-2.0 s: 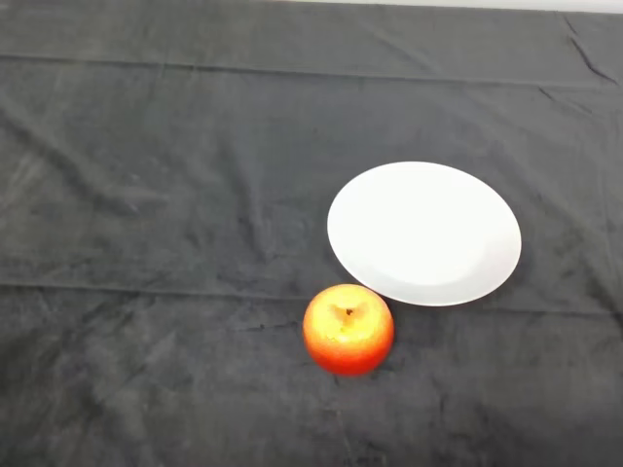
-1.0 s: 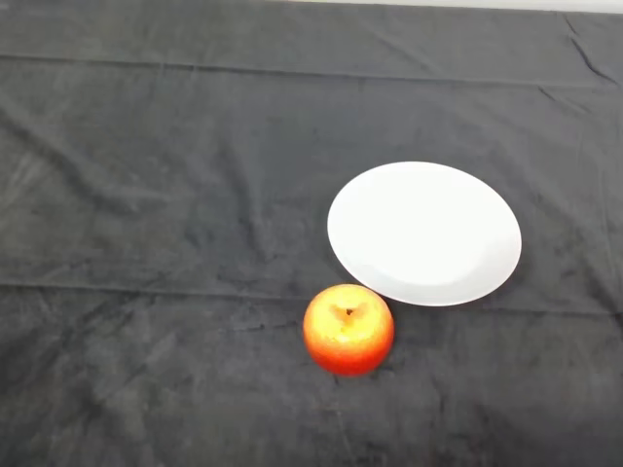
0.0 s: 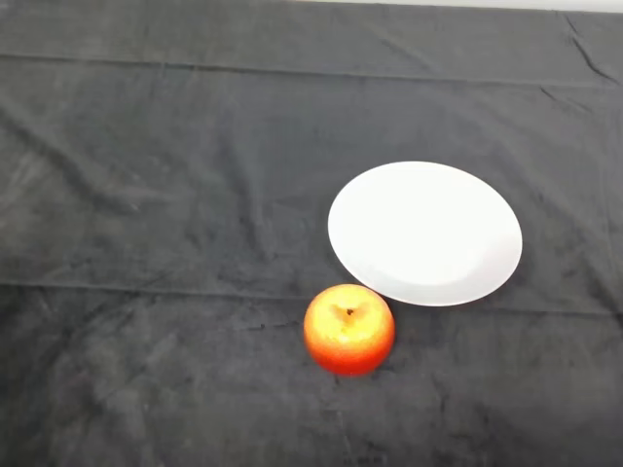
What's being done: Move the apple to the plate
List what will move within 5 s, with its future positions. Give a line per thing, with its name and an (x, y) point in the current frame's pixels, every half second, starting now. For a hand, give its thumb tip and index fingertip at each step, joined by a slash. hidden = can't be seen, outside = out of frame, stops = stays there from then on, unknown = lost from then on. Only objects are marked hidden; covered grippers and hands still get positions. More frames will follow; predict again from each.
red and yellow apple: (348, 329) (348, 329) (348, 329) (348, 329) (348, 329) (348, 329) (348, 329) (352, 322) (342, 302) (329, 300) (315, 271)
black robot hand: outside (63, 277)/(0, 117) (178, 319)/(0, 148) (257, 363)/(128, 173) (298, 394)/(202, 203) (330, 413)/(245, 211) (349, 380)/(267, 175) (368, 378)/(281, 187) (381, 343)/(376, 243) (375, 341)/(364, 243) (367, 313)/(350, 213)

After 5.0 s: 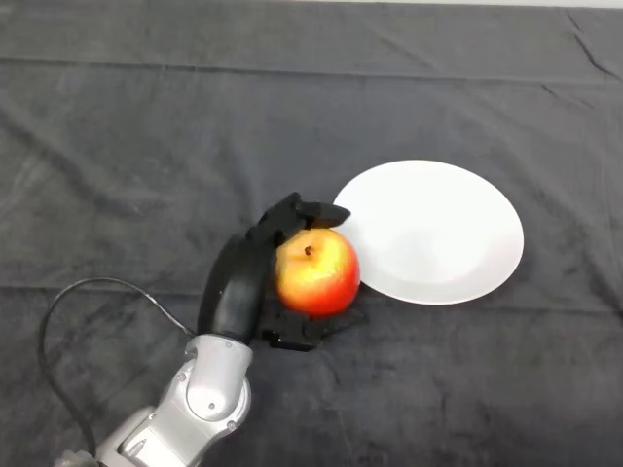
red and yellow apple: (315, 271) (351, 228) (362, 236) (390, 242) (427, 233) (494, 195) (419, 233) (432, 220) (473, 220) (430, 243) (441, 222)
black robot hand: (367, 313)/(350, 213) (398, 273)/(386, 169) (405, 281)/(398, 180) (432, 289)/(429, 191) (435, 323)/(407, 155) (441, 296)/(385, 91) (427, 230)/(313, 25) (358, 197)/(203, 0) (259, 206)/(76, 11) (161, 251)/(0, 90) (76, 264)/(0, 107)

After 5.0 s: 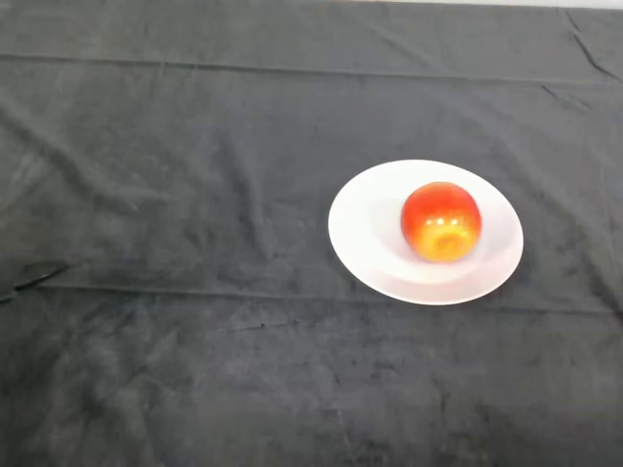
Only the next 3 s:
red and yellow apple: (441, 222) (464, 238) (440, 242) (415, 232) (435, 252) (440, 233) (439, 244)

